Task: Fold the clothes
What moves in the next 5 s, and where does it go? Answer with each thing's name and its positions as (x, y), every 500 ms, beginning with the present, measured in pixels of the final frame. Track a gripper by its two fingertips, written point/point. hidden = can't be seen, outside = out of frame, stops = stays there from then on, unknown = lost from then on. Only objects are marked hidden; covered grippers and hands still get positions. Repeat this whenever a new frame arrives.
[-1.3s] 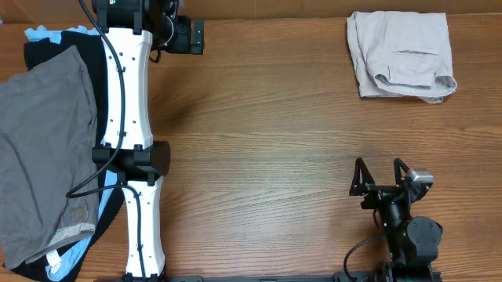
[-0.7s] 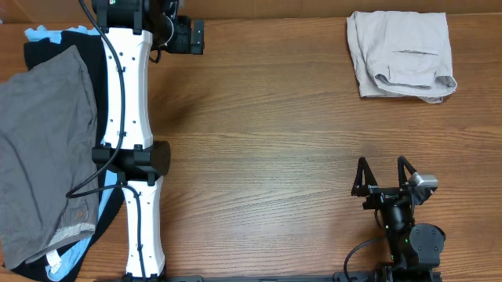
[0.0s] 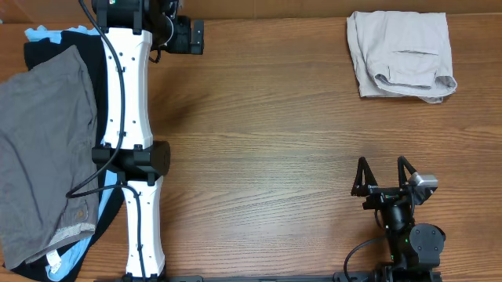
robot's left gripper: (164, 45)/(203, 45) (181, 65)/(222, 69) (174, 117)/(218, 124) (169, 96)/(211, 105) (140, 122)/(187, 131) (127, 149)/(174, 155) (138, 159)/(181, 165) (139, 163)/(181, 168) stops

